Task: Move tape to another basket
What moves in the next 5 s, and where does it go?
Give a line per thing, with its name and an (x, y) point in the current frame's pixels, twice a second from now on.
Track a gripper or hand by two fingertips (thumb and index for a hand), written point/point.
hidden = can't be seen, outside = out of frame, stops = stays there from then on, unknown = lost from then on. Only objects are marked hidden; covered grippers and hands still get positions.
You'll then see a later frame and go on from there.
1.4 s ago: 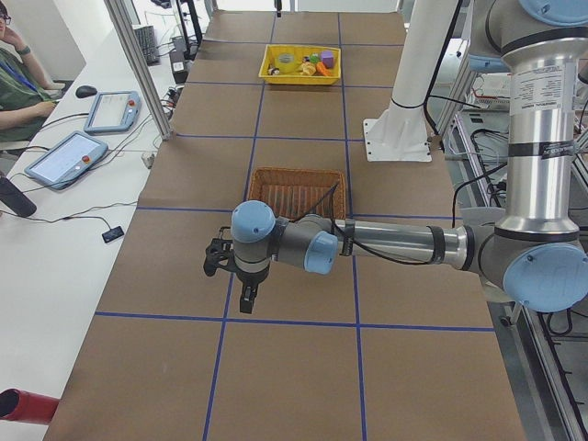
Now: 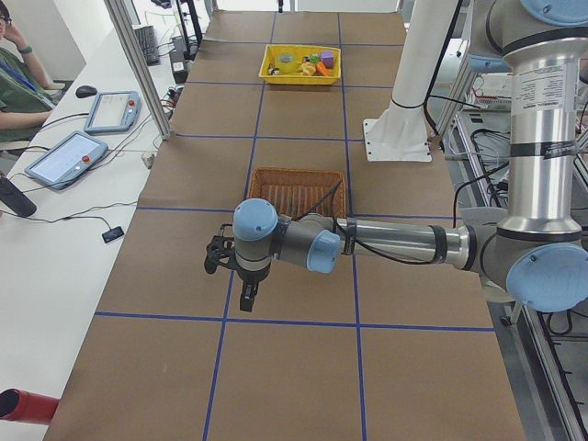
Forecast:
robot's left gripper: (249, 305)/(257, 274) (247, 302)/(255, 272) (242, 289)/(252, 259) stops
robot's right gripper: (280, 13)/(278, 4) (278, 11)/(276, 2) (268, 10)/(265, 1) (264, 26)/(260, 18) (271, 42)/(265, 35) (275, 47)/(267, 41) (280, 52)/(271, 46) (284, 56)/(275, 50) (286, 57)/(277, 51) stops

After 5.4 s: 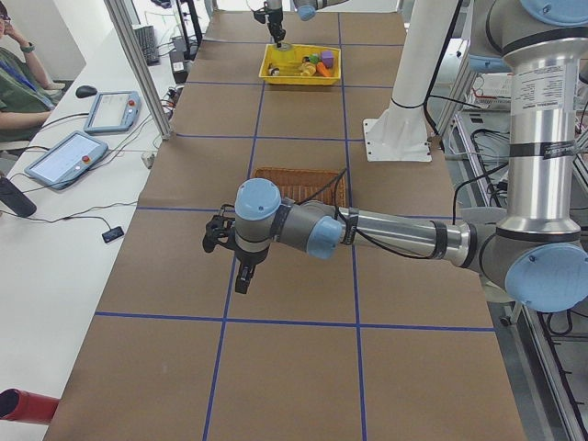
yellow tape roll: (283, 52) (275, 43) (275, 41) (275, 39) (282, 39) (295, 41) (306, 44) (311, 50) (316, 56) (318, 61) (317, 62)
robot's left gripper: (243, 288)/(253, 258) (241, 281)/(250, 252) (236, 251)/(243, 221) (243, 200)/(242, 170) (259, 134)/(252, 106) (279, 95)/(272, 69) (296, 74)/(289, 50) (306, 66)/(299, 44) (310, 65)/(303, 43) (311, 65)/(304, 43) (311, 62)/(306, 47)
robot's right gripper: (278, 47)/(276, 46) (269, 38)/(267, 37) (263, 39)/(262, 39) (268, 40)/(268, 41) (281, 41)/(281, 44) (294, 45)/(294, 48) (302, 50)/(301, 54) (306, 57)/(306, 61) (313, 64)/(313, 68) stops

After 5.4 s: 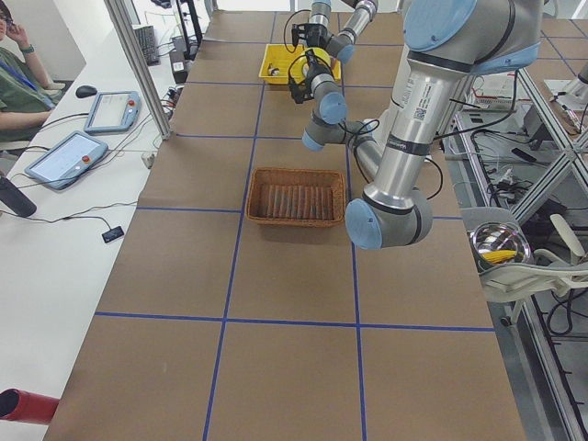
yellow tape roll: (316, 62) (304, 85) (291, 107) (285, 128) (289, 148) (293, 167) (293, 175) (294, 185) hidden hidden hidden
hand on the right: (7, 28)/(9, 21) (12, 32)/(15, 24) (17, 36)/(20, 27) (27, 47)/(31, 40) (45, 67)/(48, 67) (60, 87)/(64, 92) (57, 95)/(60, 100) (54, 99)/(57, 104) (52, 94)/(56, 99) (49, 86)/(54, 92) (49, 85)/(54, 90)
hand on the left: outside outside outside outside outside (11, 80)/(20, 79) (6, 75)/(15, 73) (2, 78)/(9, 75) (18, 84)/(24, 84) (40, 89)/(47, 93) (47, 90)/(54, 95)
robot's left gripper: (310, 58)/(308, 52) (309, 62)/(308, 56) (291, 88)/(290, 82) (283, 122)/(283, 116) (285, 147)/(285, 141) (293, 158)/(294, 153) (294, 168)/(295, 163) (289, 176)/(290, 168) (286, 189)/(291, 170) (280, 225)/(288, 203) (272, 277)/(274, 247)
robot's right gripper: (310, 62)/(310, 74) (297, 52)/(297, 67) (266, 45)/(267, 52) (244, 37)/(245, 35) (257, 35)/(254, 23) (269, 37)/(264, 26) (270, 38)/(265, 27) (272, 39)/(268, 29) (271, 32)/(267, 23) (275, 15)/(271, 8) (281, 11)/(278, 4)

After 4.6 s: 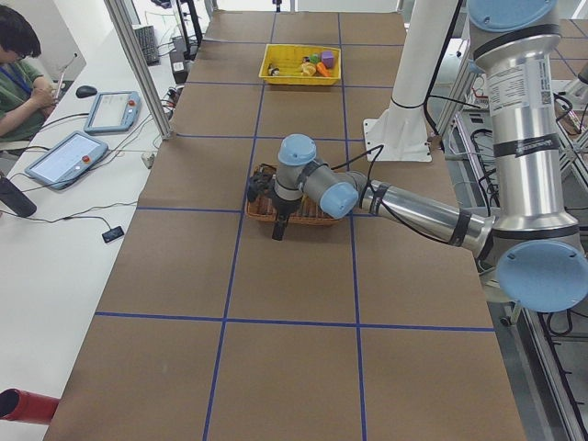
robot's left gripper: (277, 239)/(284, 215) (270, 291)/(274, 260) (265, 331)/(274, 298) (262, 346)/(271, 313) (258, 344)/(267, 311) (258, 344)/(267, 310) (260, 337)/(271, 305) (258, 304)/(272, 280) (264, 253)/(273, 231) (260, 246)/(270, 223) (240, 275)/(256, 250)
robot's right gripper: (277, 12)/(273, 5) (282, 11)/(279, 4) (283, 11)/(282, 4) (287, 11)/(286, 4) (289, 13)/(287, 6) (288, 13)/(287, 6) (288, 13)/(286, 6) (283, 25)/(282, 20) (280, 25)/(279, 21) (283, 19)/(283, 14) (284, 17)/(283, 12)

